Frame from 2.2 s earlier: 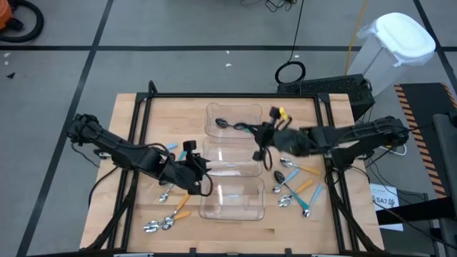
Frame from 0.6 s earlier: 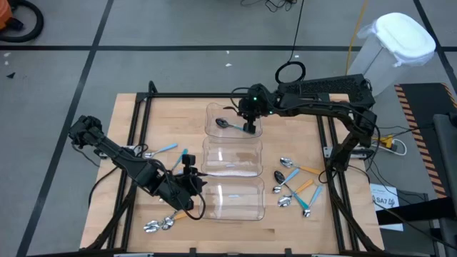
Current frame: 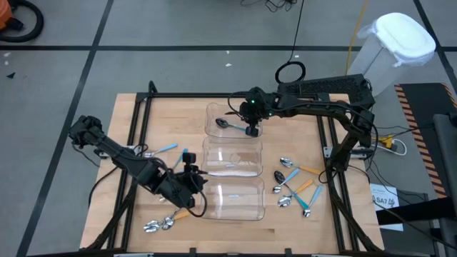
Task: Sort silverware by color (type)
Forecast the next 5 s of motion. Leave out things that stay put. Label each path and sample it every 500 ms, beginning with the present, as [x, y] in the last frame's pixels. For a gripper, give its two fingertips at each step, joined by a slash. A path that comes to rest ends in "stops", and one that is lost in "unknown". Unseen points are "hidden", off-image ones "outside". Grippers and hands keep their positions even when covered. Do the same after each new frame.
black spoon with teal handle: [243, 116] [239, 122] [236, 128] stops
robot's left gripper: [208, 173]/[208, 180] [209, 171]/[209, 178] [209, 171]/[209, 178] [209, 170]/[209, 177] [210, 170]/[210, 177] [210, 168]/[210, 175] [211, 169]/[211, 175] [213, 169]/[214, 176] [214, 169]/[215, 176] [216, 162]/[216, 169] [216, 162]/[217, 169]
robot's right gripper: [241, 119]/[241, 119] [241, 120]/[241, 116] [239, 127]/[240, 122] [256, 165]/[256, 159] [274, 179]/[274, 173] [283, 186]/[285, 181] [284, 188]/[286, 183] [285, 188]/[287, 183] [290, 187]/[292, 182] [290, 186]/[290, 185] [289, 185]/[289, 185]

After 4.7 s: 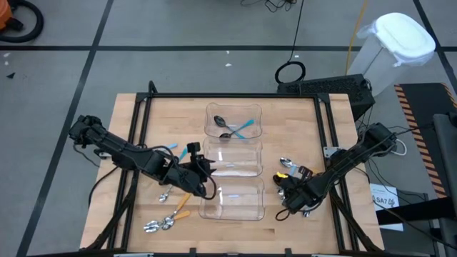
black spoon with teal handle: [291, 191] [289, 191] [288, 193] [287, 193] [288, 191] [287, 191] [284, 190] [278, 181] [272, 172] [266, 162] [259, 152]
small spoon with light blue handle: [287, 181] [288, 181] [295, 178] [300, 175] [300, 175] [300, 175] [300, 175] hidden hidden hidden [300, 175]
robot's left gripper: [216, 162]/[217, 169] [216, 162]/[217, 169] [216, 162]/[217, 169] [216, 162]/[217, 169] [216, 162]/[217, 169] [217, 163]/[218, 170] [218, 166]/[219, 172] [218, 171]/[219, 178] stops
robot's right gripper: [290, 185]/[290, 185] [289, 185]/[289, 184] [287, 185]/[287, 185] [285, 185]/[285, 184] [286, 182]/[286, 182] [287, 181]/[287, 180] [281, 181]/[282, 180] [277, 174]/[277, 174] [268, 165]/[268, 165] [263, 156]/[263, 155] [257, 148]/[258, 147]

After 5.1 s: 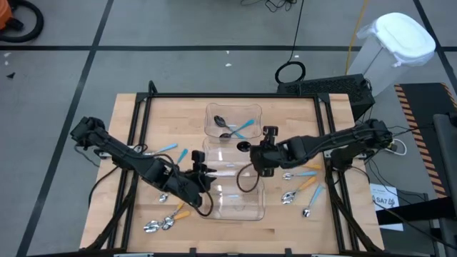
black spoon with teal handle: [258, 151] [249, 138] [242, 125] [239, 117] [239, 114] [238, 117] [237, 119] [237, 120] stops
robot's left gripper: [217, 170]/[217, 177] [203, 154]/[203, 161] [194, 150]/[195, 157] [195, 150]/[195, 157] [195, 150]/[195, 157] [195, 149]/[195, 156] [195, 149]/[195, 156] [195, 149]/[195, 156] [195, 148]/[196, 155] [195, 144]/[196, 151] [195, 144]/[196, 151]
robot's right gripper: [257, 146]/[257, 145] [246, 136]/[246, 136] [236, 123]/[236, 123] [235, 115]/[235, 114] [234, 113]/[234, 112] [233, 117]/[233, 117] [233, 119]/[233, 118] [233, 120]/[233, 119] stops

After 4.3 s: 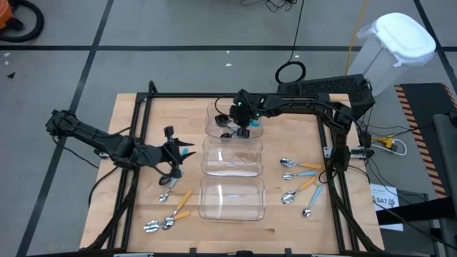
black spoon with teal handle: [237, 122] [237, 123] [236, 123] [236, 124] [236, 132] stops
robot's left gripper: [195, 145]/[196, 151] [195, 144]/[196, 151] [195, 144]/[196, 151] [195, 144]/[196, 151] [195, 144]/[196, 151] [194, 145]/[195, 151] [187, 146]/[190, 152] [180, 150]/[183, 155] [174, 153]/[177, 158] [173, 159]/[176, 164] [169, 166]/[172, 171]
robot's right gripper: [234, 121]/[234, 121] [232, 122]/[232, 122] [232, 125]/[232, 124] [232, 125]/[232, 124] [231, 126]/[232, 122] [234, 138]/[234, 134] [249, 169]/[249, 165] [259, 180]/[258, 176] stops

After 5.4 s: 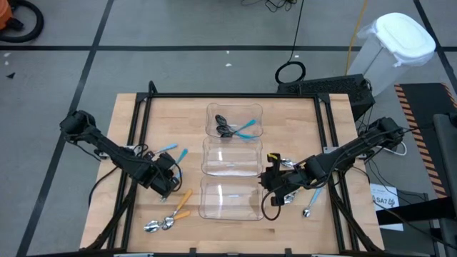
black spoon with teal handle: [174, 167] [174, 167] [174, 167] [174, 167] [174, 167] [174, 167] [178, 168] [180, 166] [184, 158] [200, 162] [215, 164]
robot's left gripper: [168, 167]/[171, 171] [168, 167]/[172, 171] [170, 169]/[173, 173] [170, 167]/[173, 171] [170, 168]/[173, 172] [171, 170]/[173, 173] [171, 171]/[172, 172] [175, 169]/[175, 169] [179, 161]/[179, 161] [193, 159]/[193, 160] [210, 165]/[210, 165]
robot's right gripper: [258, 182]/[258, 177] [258, 182]/[257, 178] [258, 182]/[257, 178] [257, 182]/[257, 177] [257, 182]/[257, 178] [257, 182]/[257, 178] [257, 182]/[257, 178] [257, 182]/[256, 178] [256, 181]/[256, 177] [254, 176]/[254, 172] [249, 174]/[250, 164]

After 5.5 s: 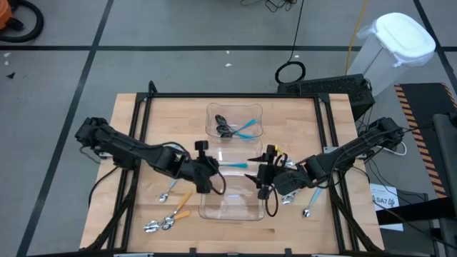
black spoon with teal handle: [224, 165] [236, 170] [238, 171] [239, 171] [239, 171] [238, 168] [235, 156] [231, 144] [230, 125] [228, 115] [238, 122]
robot's left gripper: [219, 165]/[219, 165] [230, 168]/[229, 169] [231, 170]/[231, 171] [231, 169]/[231, 170] [231, 169]/[231, 170] [231, 167]/[231, 173] [223, 166]/[222, 173] [205, 152]/[207, 160] [197, 149]/[199, 156] [196, 147]/[198, 154] [194, 142]/[196, 149]
robot's right gripper: [244, 173]/[247, 160] [246, 176]/[248, 162] [248, 174]/[250, 162] [248, 172]/[249, 164] [248, 171]/[249, 168] [248, 170]/[249, 167] [249, 166]/[250, 162] [248, 149]/[249, 145] [245, 127]/[245, 124] [244, 117]/[245, 114] [243, 121]/[244, 118]

